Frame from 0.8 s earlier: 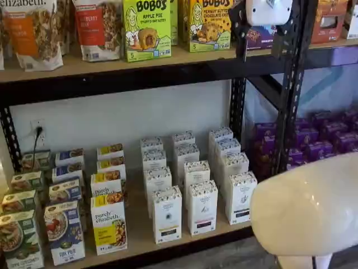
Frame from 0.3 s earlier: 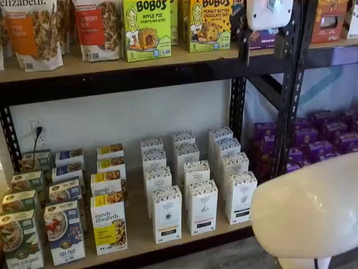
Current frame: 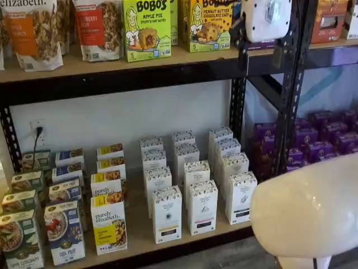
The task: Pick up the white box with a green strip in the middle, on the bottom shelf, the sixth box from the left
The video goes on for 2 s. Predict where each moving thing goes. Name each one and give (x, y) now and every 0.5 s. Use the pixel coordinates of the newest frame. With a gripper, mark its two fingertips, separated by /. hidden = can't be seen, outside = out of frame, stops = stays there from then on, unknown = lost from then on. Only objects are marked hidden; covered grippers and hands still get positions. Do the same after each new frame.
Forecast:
white gripper with black fingers: (245, 76)/(276, 71) (241, 109)/(271, 105) (238, 145)/(267, 141) (235, 162)/(262, 158) (233, 179)/(257, 175)

